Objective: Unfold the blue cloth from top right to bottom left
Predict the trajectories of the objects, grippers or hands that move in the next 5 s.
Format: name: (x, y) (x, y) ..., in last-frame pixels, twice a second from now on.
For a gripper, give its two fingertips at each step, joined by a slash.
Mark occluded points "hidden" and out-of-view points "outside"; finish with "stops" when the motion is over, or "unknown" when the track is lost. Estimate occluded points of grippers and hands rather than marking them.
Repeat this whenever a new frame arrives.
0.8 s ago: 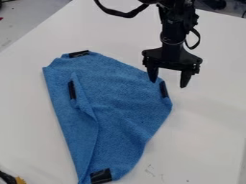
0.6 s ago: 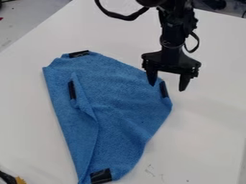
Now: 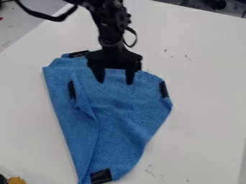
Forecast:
blue cloth: (105, 108) (105, 108) (105, 108) (105, 108) (105, 108) (105, 108) (102, 108) (98, 108) (93, 108) (76, 113) (71, 116)
black robot gripper: (101, 83)/(129, 85) (60, 70)/(88, 72) (54, 78)/(81, 79) (58, 81)/(82, 81) (62, 83)/(84, 84) (66, 86)/(85, 86) (49, 87)/(63, 88) (27, 89)/(36, 89) (4, 90)/(8, 90) outside outside

